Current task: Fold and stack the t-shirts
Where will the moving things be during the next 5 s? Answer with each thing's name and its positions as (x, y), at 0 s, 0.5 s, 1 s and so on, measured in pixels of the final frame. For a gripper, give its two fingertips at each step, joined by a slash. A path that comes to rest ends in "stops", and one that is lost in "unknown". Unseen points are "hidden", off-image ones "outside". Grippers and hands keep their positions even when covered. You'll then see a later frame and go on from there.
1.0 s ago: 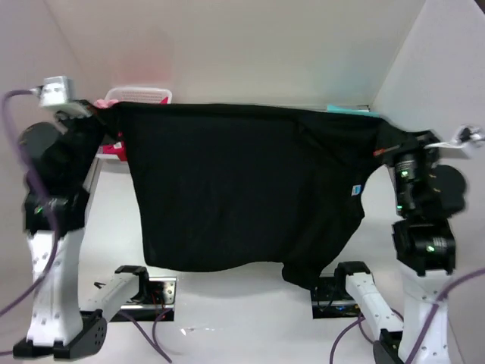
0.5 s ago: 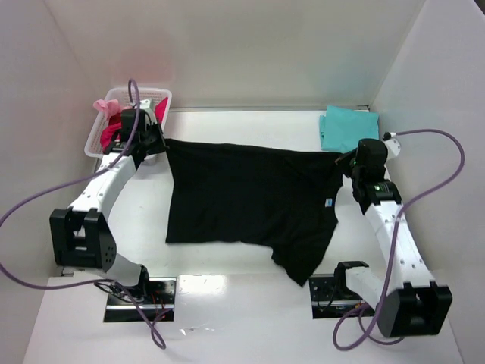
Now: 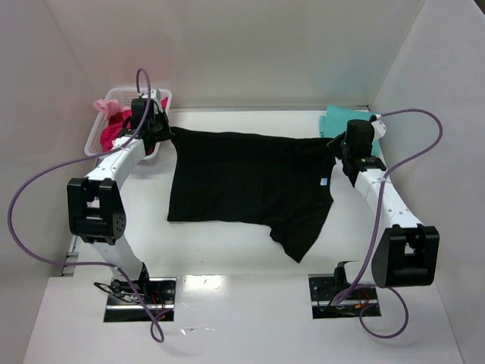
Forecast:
black t-shirt: (257, 184) (261, 171) (257, 174) (257, 174) (256, 174) (256, 174) (256, 173) stops
left gripper: (174, 134)/(172, 136) (171, 128)/(170, 131) (173, 131)/(172, 133) (176, 130)/(175, 132) (180, 129)/(178, 131) (184, 126)/(182, 128) (185, 124)/(184, 126) (186, 123)/(185, 125) stops
right gripper: (327, 144)/(329, 147) (331, 124)/(332, 127) (325, 129)/(327, 132) (320, 127)/(322, 130) (316, 124)/(318, 127) (313, 122)/(315, 125) (314, 121)/(315, 123) (313, 121)/(314, 123) (312, 116)/(314, 118) (303, 118)/(314, 126) (305, 126)/(313, 132)

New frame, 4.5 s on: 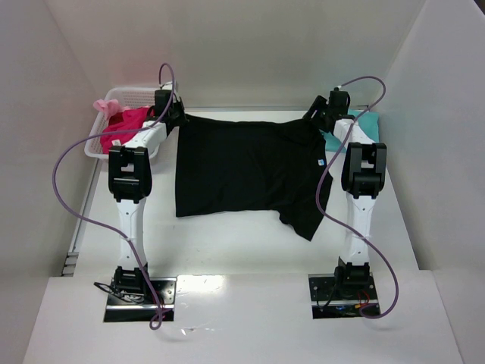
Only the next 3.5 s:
black t-shirt: (257, 169) (257, 169) (257, 169) (257, 169) (257, 168) (257, 171) (257, 176) (258, 179)
left gripper: (188, 120)/(186, 122) (188, 120)/(186, 122) (188, 120)/(186, 122) (188, 120)/(186, 122) (188, 120)/(186, 123) (187, 128)/(186, 130) (185, 139)/(183, 141) (183, 147)/(182, 149)
right gripper: (303, 118)/(314, 126) (305, 126)/(313, 132) (307, 134)/(312, 138) (309, 125)/(310, 127) (310, 117)/(312, 119) (314, 123)/(316, 126) (318, 137)/(320, 139) (321, 147)/(323, 149)

